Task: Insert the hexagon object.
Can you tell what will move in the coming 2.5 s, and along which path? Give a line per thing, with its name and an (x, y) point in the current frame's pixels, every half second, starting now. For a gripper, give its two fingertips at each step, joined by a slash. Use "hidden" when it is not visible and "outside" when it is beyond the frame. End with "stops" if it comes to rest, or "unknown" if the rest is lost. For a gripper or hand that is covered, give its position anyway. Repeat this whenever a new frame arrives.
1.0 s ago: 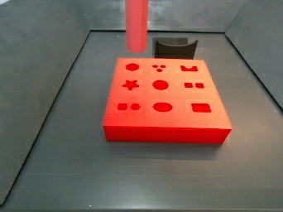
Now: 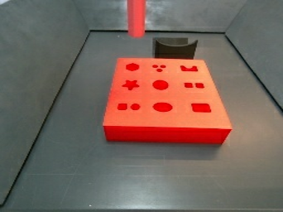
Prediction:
red hexagonal peg: (136, 7) (138, 13) (140, 20) (141, 28) (134, 33) (132, 40)
robot gripper: outside outside (132, 3)/(149, 0) (132, 11)/(149, 6) (126, 21)/(142, 16) (124, 32)/(141, 27)

